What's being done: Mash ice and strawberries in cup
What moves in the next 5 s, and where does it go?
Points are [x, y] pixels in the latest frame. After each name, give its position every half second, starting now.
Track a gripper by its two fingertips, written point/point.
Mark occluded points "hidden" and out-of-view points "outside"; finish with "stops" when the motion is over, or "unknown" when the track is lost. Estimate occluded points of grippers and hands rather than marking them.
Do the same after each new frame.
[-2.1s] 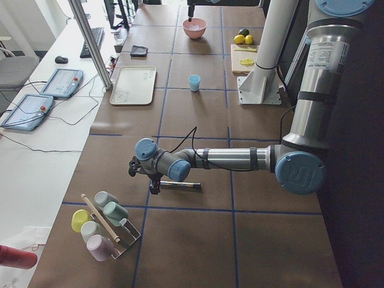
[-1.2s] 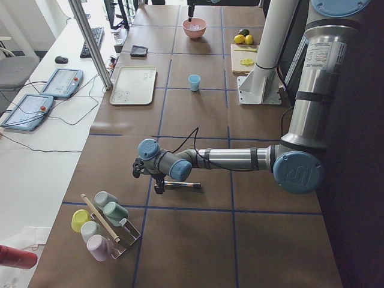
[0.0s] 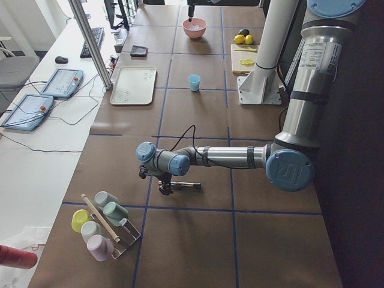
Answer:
metal muddler with black tip: [179, 185] [179, 185] [179, 185] [179, 185] [177, 174] [174, 158] [176, 134] [183, 102] [190, 69] [192, 58] [191, 58]
robot's left gripper: [172, 192]/[176, 176] [171, 192]/[175, 178] [169, 193]/[173, 178] [169, 192]/[172, 179] [170, 188]/[171, 183] [166, 172]/[168, 167] [164, 121]/[167, 117] [179, 75]/[182, 72] [185, 54]/[189, 53] [190, 49]/[194, 47] [188, 51]/[191, 50]

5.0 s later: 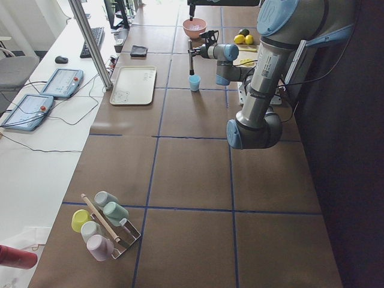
metal muddler with black tip: [191, 58] [193, 62] [195, 66] [195, 66] [194, 59] [188, 64] [179, 79] [171, 94] [180, 124] [191, 153] [193, 170]
robot's left gripper: [188, 51]/[191, 50] [190, 56]/[194, 55] [192, 60]/[195, 58] [192, 60]/[196, 59] [192, 54]/[196, 53] [184, 44]/[188, 43] [173, 58]/[176, 57] [163, 90]/[166, 88] [174, 127]/[175, 123] [188, 158]/[189, 154] [181, 176]/[182, 172]
robot's right gripper: [190, 21]/[191, 18] [190, 22]/[191, 18] [190, 22]/[191, 18] [190, 22]/[191, 18] [190, 22]/[191, 18] [188, 20]/[190, 16] [188, 15]/[189, 11] [191, 14]/[191, 9] stops

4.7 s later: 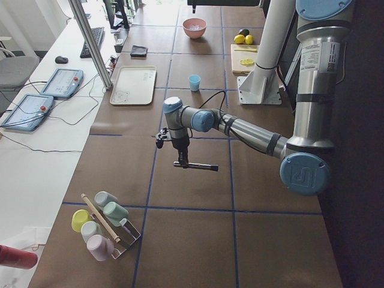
metal muddler with black tip: [196, 166] [191, 173] [187, 180] [183, 186] [184, 188] stops
robot's left gripper: [186, 168]/[187, 164] [178, 179]/[179, 175] [173, 184]/[174, 180] [174, 189]/[175, 185] [174, 190]/[175, 186] [175, 192]/[175, 188] [175, 193]/[176, 189] [174, 195]/[176, 187] [168, 187]/[171, 173] [163, 167]/[166, 150] [163, 188]/[168, 167]
robot's right gripper: [193, 14]/[193, 9] [193, 14]/[193, 10] [193, 14]/[193, 10] [192, 14]/[193, 9] [193, 14]/[193, 10] [193, 14]/[193, 10] [193, 14]/[193, 10] [193, 14]/[193, 10] [193, 14]/[193, 9] [195, 9]/[195, 5] [199, 5]/[197, 0]

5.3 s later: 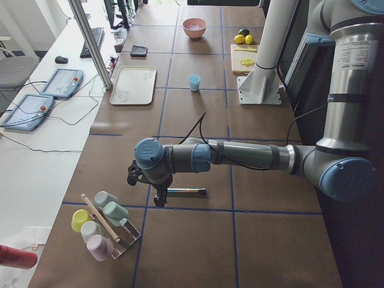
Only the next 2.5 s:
robot's left gripper: [165, 202]/[170, 181] [166, 204]/[168, 182] [163, 205]/[167, 183] [169, 204]/[172, 182] [179, 206]/[181, 185] [175, 205]/[179, 184]

